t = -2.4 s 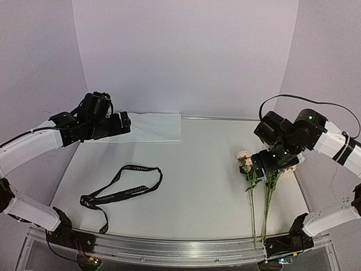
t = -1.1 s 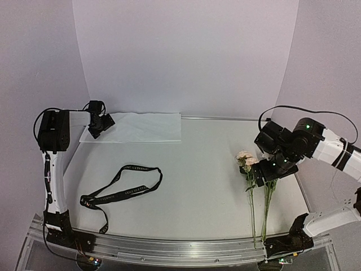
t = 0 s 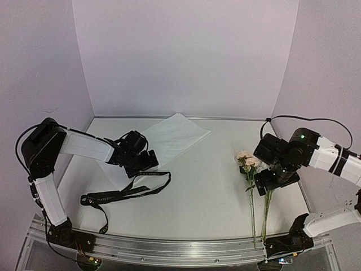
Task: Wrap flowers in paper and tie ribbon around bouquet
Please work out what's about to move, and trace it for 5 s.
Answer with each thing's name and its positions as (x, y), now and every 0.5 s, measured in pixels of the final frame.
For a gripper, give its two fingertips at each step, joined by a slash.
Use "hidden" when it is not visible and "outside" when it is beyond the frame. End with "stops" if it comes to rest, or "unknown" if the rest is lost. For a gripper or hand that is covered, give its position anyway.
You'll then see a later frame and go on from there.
black printed ribbon: (122, 194) (123, 194) (124, 194) (117, 193) (103, 191) (88, 188) (92, 193) stops
left gripper: (155, 167)/(158, 164) (156, 171)/(159, 163) (153, 177)/(155, 169) (132, 177)/(135, 173) (96, 166)/(99, 163) (61, 155)/(63, 153) (65, 181)/(69, 179) (87, 178)/(103, 163) (99, 178)/(112, 160) (105, 178)/(116, 164) (110, 169)/(115, 165)
right gripper: (262, 195)/(282, 187) (260, 195)/(280, 187) (258, 194)/(279, 186) (258, 194)/(279, 187) (257, 195)/(278, 187) (256, 195)/(278, 188) (256, 196)/(277, 189) stops

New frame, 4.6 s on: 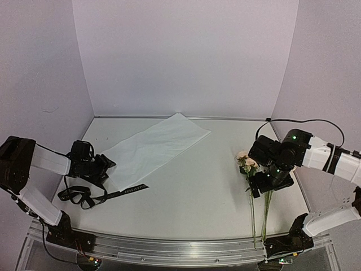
white wrapping paper: (151, 151) (153, 148) (168, 162) (183, 177) (182, 178) (181, 179) (180, 180) (178, 181) (177, 178) (175, 174) (174, 172)
left gripper: (106, 178)/(116, 164) (111, 168)/(115, 165) (142, 191)/(146, 188) (175, 216)/(179, 213) (175, 218)/(179, 215) (175, 220)/(179, 217) (164, 196)/(167, 192) (153, 174)/(156, 170) (149, 173)/(151, 170) (144, 173)/(147, 170) (137, 169)/(142, 165)
right gripper: (256, 198)/(277, 190) (256, 198)/(277, 191) (248, 192)/(271, 188) (239, 186)/(264, 184) (214, 183)/(235, 183) (188, 179)/(205, 182) (191, 183)/(200, 184) (199, 187)/(202, 186) (208, 189)/(212, 188) (218, 192)/(221, 191) (219, 196)/(226, 195)

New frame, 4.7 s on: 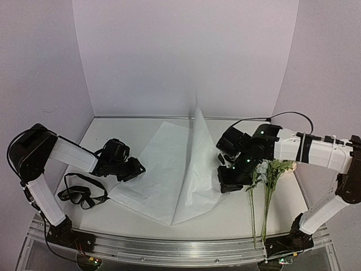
left gripper: (143, 172)/(146, 169) (133, 167)/(139, 162) (123, 161)/(133, 154) (109, 162)/(123, 152) (101, 182)/(111, 172) (101, 183)/(108, 175) (104, 177)/(109, 171) (104, 170)/(108, 165) (98, 158)/(101, 154) (124, 161)/(126, 156) (162, 167)/(163, 162)
right gripper: (222, 193)/(225, 192) (216, 199)/(226, 197) (211, 205)/(227, 201) (211, 209)/(232, 203) (211, 208)/(222, 206) (208, 211)/(215, 210) (205, 215)/(211, 215) (203, 214)/(207, 215) (204, 200)/(208, 202) (221, 191)/(233, 191) (239, 186)/(261, 183)

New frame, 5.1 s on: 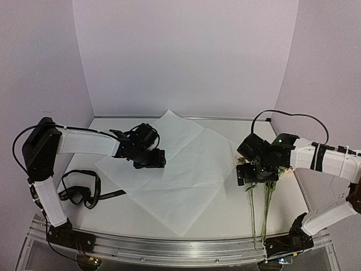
white wrapping paper: (170, 169) (170, 169) (169, 170) (167, 172) (165, 174) (165, 175) (165, 175) (166, 176) (166, 176) (171, 178) (180, 181)
peach rose stem: (249, 183) (249, 183) (249, 183) (249, 183) (249, 183) (251, 183) (257, 178) (263, 172) (270, 165) (275, 161) (279, 160)
blue and peach flower bunch: (272, 181) (272, 181) (272, 181) (272, 181) (272, 181) (268, 179) (271, 174) (277, 167) (283, 160) (289, 156) (294, 155)
left gripper: (164, 167)/(166, 162) (185, 183)/(188, 179) (194, 194)/(198, 190) (190, 200)/(194, 195) (187, 205)/(191, 200) (185, 206)/(189, 201) (187, 201)/(190, 196) (189, 193)/(193, 188) (192, 184)/(195, 180) (199, 184)/(202, 180) (210, 189)/(214, 185)
right gripper: (240, 186)/(263, 182) (247, 189)/(269, 186) (250, 194)/(273, 191) (251, 200)/(273, 199) (252, 206)/(273, 206) (254, 206)/(264, 206) (260, 203)/(266, 203) (268, 198)/(274, 198) (276, 193)/(281, 194) (281, 192)/(287, 193) (285, 193)/(291, 195)

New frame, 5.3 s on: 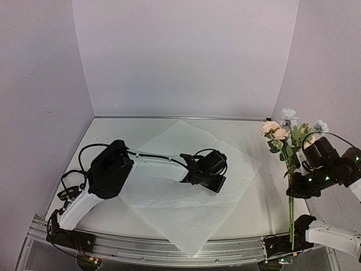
peach rose stem: (281, 159) (253, 153) (222, 146) (193, 141) (179, 143) (174, 145) (170, 152) stops
blue and peach flower bunch: (298, 154) (268, 147) (236, 140) (205, 135) (192, 137) (187, 139) (186, 145) stops
left gripper: (218, 193)/(221, 188) (191, 189)/(194, 185) (163, 186)/(166, 181) (141, 185)/(144, 180) (139, 188)/(142, 183) (137, 189)/(141, 185) (136, 190)/(140, 186) (133, 196)/(137, 192) (132, 208)/(136, 205) (137, 221)/(145, 214) (141, 224)/(148, 217)
right gripper: (288, 194)/(294, 196) (259, 184)/(265, 185) (229, 173)/(235, 174) (199, 165)/(204, 165) (184, 166)/(190, 166) (179, 166)/(184, 166) (173, 168)/(187, 168) (182, 181)/(195, 183) (196, 202)/(207, 206) (206, 232)/(221, 235) (202, 231)/(217, 251)

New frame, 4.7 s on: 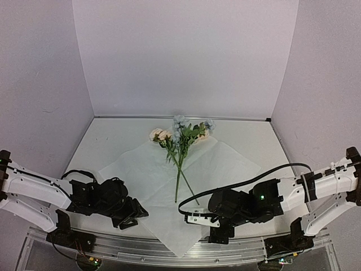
white wrapping paper: (181, 183) (181, 183) (181, 183) (180, 183) (179, 184) (179, 184) (179, 183) (180, 180) (180, 176) (180, 173) (180, 172)
left gripper: (138, 224)/(148, 215) (143, 224)/(148, 219) (144, 220)/(148, 216) (144, 216)/(147, 213) (144, 215)/(146, 212) (144, 215)/(146, 212) (140, 213)/(144, 208) (131, 209)/(138, 200) (130, 202)/(137, 192) (144, 195)/(147, 191) (157, 198)/(160, 194)
right gripper: (209, 242)/(226, 243) (198, 225)/(212, 255) (192, 225)/(205, 259) (186, 228)/(200, 262) (182, 230)/(195, 264) (179, 232)/(191, 265) (177, 231)/(186, 255) (177, 223)/(183, 233) (175, 205)/(180, 206) (172, 181)/(177, 182) (175, 176)/(180, 178)

